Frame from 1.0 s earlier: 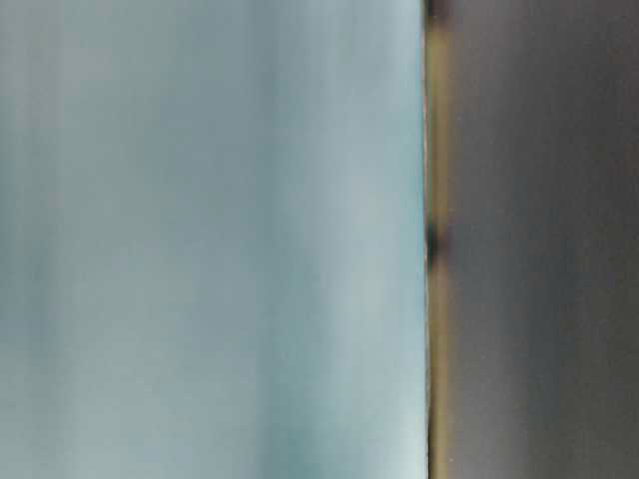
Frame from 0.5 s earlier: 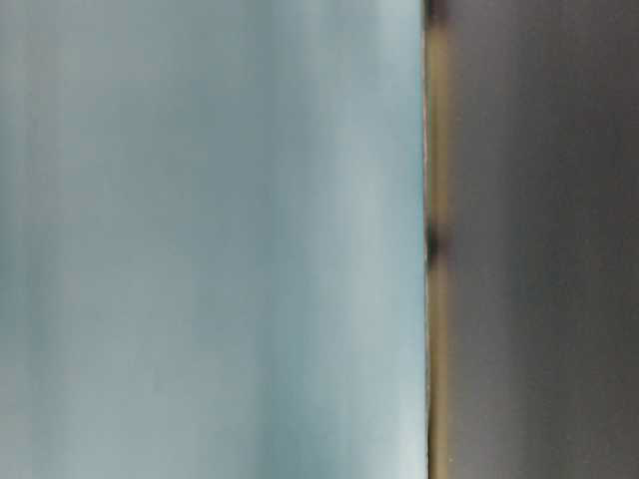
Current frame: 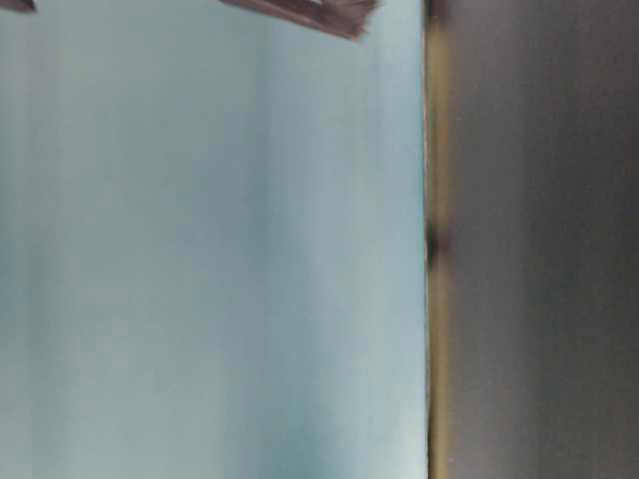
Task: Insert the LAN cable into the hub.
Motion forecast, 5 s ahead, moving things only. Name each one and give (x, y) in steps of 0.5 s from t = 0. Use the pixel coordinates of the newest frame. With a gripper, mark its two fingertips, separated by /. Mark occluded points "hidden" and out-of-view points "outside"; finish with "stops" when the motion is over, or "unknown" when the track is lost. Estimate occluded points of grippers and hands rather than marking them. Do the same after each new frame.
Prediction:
blue LAN cable: hidden hidden hidden hidden hidden hidden hidden hidden (624, 199) (601, 176) (604, 186)
grey USB hub: hidden hidden hidden hidden hidden (622, 438) (578, 434) (576, 435) (566, 424) (552, 409) (559, 407)
left gripper: outside (437, 461)/(451, 477) (605, 454)/(619, 477) (637, 443)/(637, 473) (637, 438)/(637, 470) (610, 459)/(632, 474) (562, 451)/(600, 471) (560, 452)/(599, 472) (546, 438)/(588, 457) (535, 418)/(577, 437) (542, 414)/(585, 432)
right gripper: (359, 36)/(377, 5) (409, 73)/(441, 25) (404, 90)/(433, 50) (404, 101)/(432, 65) (415, 96)/(445, 58) (552, 132)/(604, 99) (637, 164)/(637, 134) (637, 182)/(637, 169) (631, 181)/(635, 180) (597, 224)/(616, 226) (596, 237)/(616, 238)

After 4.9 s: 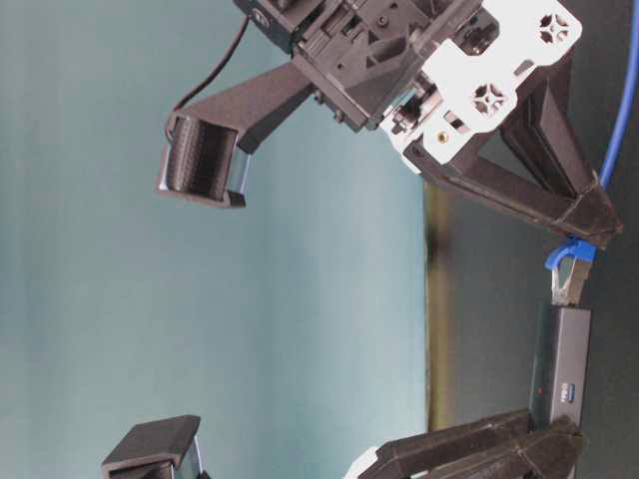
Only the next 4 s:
blue LAN cable: (602, 184) (610, 197) (617, 221) (620, 222) (621, 239) (621, 257) (621, 259) (616, 238) (607, 155)
grey USB hub: (558, 407) (565, 405) (576, 393) (589, 397) (588, 387) (586, 377) (588, 379) (581, 375) (567, 367)
left gripper: (541, 414)/(583, 432) (548, 411)/(591, 430) (559, 394)/(603, 416) (572, 399)/(618, 423) (571, 386)/(615, 408) (569, 372)/(612, 392) (572, 371)/(614, 391) (564, 366)/(608, 385) (552, 355)/(595, 372)
right gripper: (594, 237)/(614, 238) (605, 237)/(625, 238) (621, 234)/(637, 235) (623, 240)/(637, 242) (630, 239)/(637, 241) (637, 238)/(637, 240) (637, 239)/(637, 241) (616, 229)/(631, 230) (541, 192)/(597, 190)

